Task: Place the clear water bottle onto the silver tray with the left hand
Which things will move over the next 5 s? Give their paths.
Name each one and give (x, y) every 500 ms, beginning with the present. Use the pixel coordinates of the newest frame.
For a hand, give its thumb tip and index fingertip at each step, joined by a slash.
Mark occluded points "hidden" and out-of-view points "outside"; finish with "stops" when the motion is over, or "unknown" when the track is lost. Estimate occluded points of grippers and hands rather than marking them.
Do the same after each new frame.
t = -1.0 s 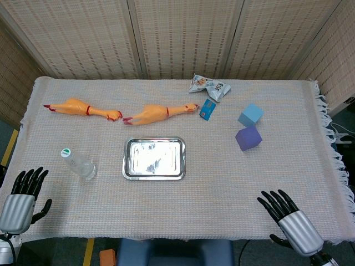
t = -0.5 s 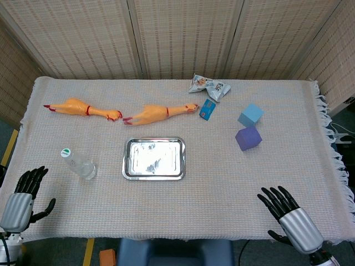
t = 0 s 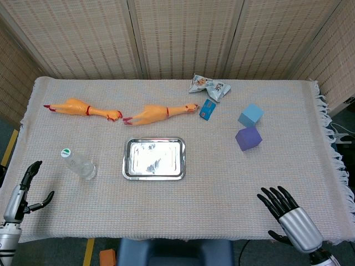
clear water bottle: (80, 165) (80, 165) (80, 165) (80, 165) (78, 165) (74, 162) (93, 171) (72, 161) (91, 174) (94, 175) (104, 172)
left robot hand: (53, 192)/(42, 161) (67, 182)/(55, 155) (78, 176)/(65, 151) (88, 172)/(78, 147) (85, 170)/(83, 157) (82, 167)/(80, 152) (101, 178)/(103, 163) (80, 167)/(80, 152) (98, 181)/(99, 166) (101, 182)/(104, 166) (109, 179)/(111, 164)
right robot hand: (268, 231)/(257, 194) (268, 232)/(257, 194) (268, 232)/(257, 195) (269, 232)/(257, 194) (268, 232)/(257, 195) (269, 233)/(256, 196) (269, 235)/(255, 198) stops

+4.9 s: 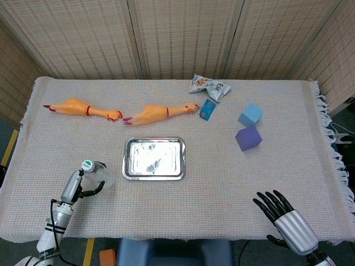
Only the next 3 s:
clear water bottle: (98, 174) (126, 162) (143, 156) (144, 154) stops
left robot hand: (104, 181)/(106, 167) (131, 168)/(132, 151) (148, 162)/(148, 145) (150, 160)/(145, 135) (146, 163)/(141, 135) (129, 170)/(126, 142) (87, 187)/(84, 160)

